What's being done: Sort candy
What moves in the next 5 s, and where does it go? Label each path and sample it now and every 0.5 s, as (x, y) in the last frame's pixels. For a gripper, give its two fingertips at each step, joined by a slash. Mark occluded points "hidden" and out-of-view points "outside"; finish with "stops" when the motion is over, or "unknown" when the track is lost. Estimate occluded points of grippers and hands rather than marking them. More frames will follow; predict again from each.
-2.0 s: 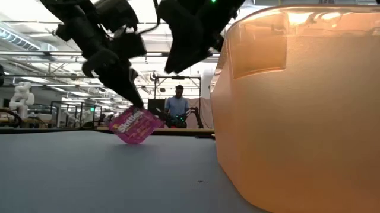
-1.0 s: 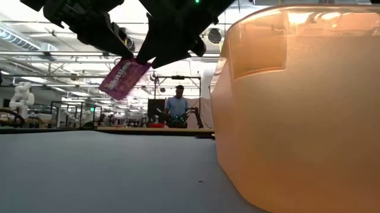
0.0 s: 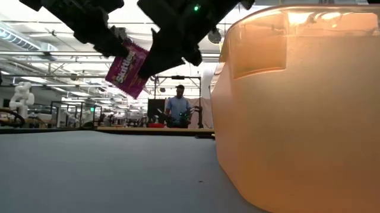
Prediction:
purple Skittles packet: (130, 69) (125, 43) (120, 18) hidden hidden hidden hidden hidden (120, 0) (118, 0) (117, 0)
robot's left gripper: (130, 57)/(127, 53) (120, 52)/(108, 41) (110, 22)/(109, 21) outside outside outside outside outside outside outside outside
robot's right gripper: (143, 83)/(143, 83) (145, 44)/(145, 44) (138, 32)/(138, 32) (157, 13)/(163, 19) outside outside outside outside/(157, 8) outside/(158, 10) outside/(162, 8) outside

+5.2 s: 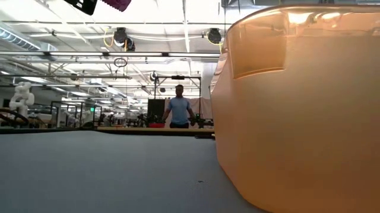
robot's left gripper: outside outside outside (117, 10)/outside (127, 38)/(111, 27) (129, 35)/(112, 25) (158, 45)/(151, 44) (168, 65)/(167, 66) (168, 76)/(168, 78) (183, 98)/(185, 99) (186, 113)/(189, 115)
robot's right gripper: outside/(143, 1) outside outside outside outside outside outside outside outside/(341, 5) (256, 18)/(262, 18) (227, 50)/(232, 50)

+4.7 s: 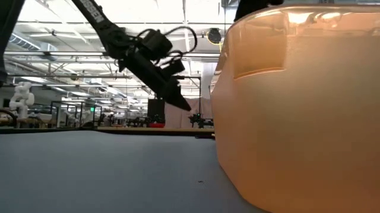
robot's left gripper: (186, 108)/(189, 109) (189, 119)/(192, 120) (190, 129)/(192, 132) (171, 118)/(171, 117) (150, 124)/(149, 122) (153, 122)/(152, 120) (155, 122)/(153, 120) (156, 121)/(154, 119) (163, 117)/(161, 115) (168, 114)/(165, 112) (173, 109)/(171, 108)
robot's right gripper: (236, 26)/(241, 28) (223, 69)/(229, 70) (219, 103)/(224, 104) (218, 125)/(223, 124) (215, 132)/(216, 131) (218, 137)/(220, 136) (222, 140)/(222, 140) (224, 132)/(224, 132) (220, 137)/(220, 137) (222, 138)/(222, 138) (223, 140)/(223, 140)

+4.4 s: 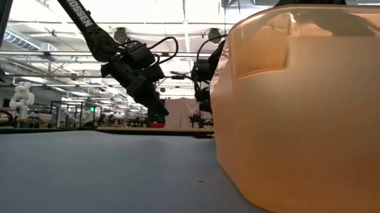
purple Skittles packet: (207, 137) (205, 137) (204, 137) (202, 137) (202, 136) (202, 135) (203, 136) (203, 136) (204, 137) (203, 127) (202, 115)
translucent orange container: (307, 109) (304, 108) (301, 107) (299, 105) stops
robot's left gripper: (167, 114)/(165, 112) (172, 109)/(171, 109) (174, 109)/(173, 109) (173, 117)/(172, 118) (173, 118)/(171, 119) (173, 118)/(171, 119) (174, 117)/(172, 118) (173, 118)/(171, 119) (175, 117)/(172, 119) (175, 117)/(173, 119) (175, 113)/(173, 116)
robot's right gripper: (217, 133)/(217, 133) (223, 141)/(223, 141) (218, 135)/(219, 134) (214, 137)/(216, 133) (215, 143)/(217, 139) (215, 144)/(215, 144) (214, 134)/(214, 134) (211, 135)/(212, 133) (209, 142)/(213, 139) (212, 142)/(212, 142) (214, 111)/(214, 111)

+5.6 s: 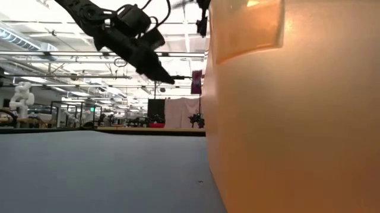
purple Skittles packet: (202, 82) (199, 69) (200, 65) (200, 61) (201, 59) (202, 58) (199, 57) stops
robot's left gripper: (173, 84)/(173, 82) (182, 70)/(180, 68) (181, 78)/(178, 76) (183, 75)/(181, 72) (188, 66)/(186, 63) (188, 75)/(186, 73) (191, 72)/(188, 71) (189, 72)/(184, 68) (184, 77)/(176, 74) (190, 71)/(185, 69) (189, 65)/(189, 65)
robot's right gripper: (212, 77)/(212, 77) (214, 63)/(214, 63) (213, 57)/(213, 57) (213, 54)/(213, 54) (214, 51)/(214, 51) (215, 51)/(215, 51) stops

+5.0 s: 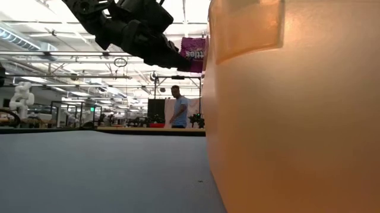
purple Skittles packet: (197, 56) (183, 40) (174, 26) (173, 26) (172, 25) (171, 25) (170, 27) (192, 19) hidden hidden hidden
robot's left gripper: (189, 65)/(189, 65) (170, 43)/(170, 43) (163, 41)/(163, 41) (161, 40)/(161, 40) (157, 39)/(157, 39) (157, 38)/(157, 38) (157, 39)/(157, 39) (161, 41)/(153, 34) (158, 39)/(146, 26) (158, 41)/(148, 27) (159, 45)/(150, 33)
robot's right gripper: (218, 51)/(218, 51) (217, 34)/(222, 37) (203, 13)/(211, 18) (198, 20)/(204, 24) (197, 22)/(203, 26) (182, 25)/(189, 30) (184, 33)/(184, 34) (200, 30)/(200, 30) outside outside outside

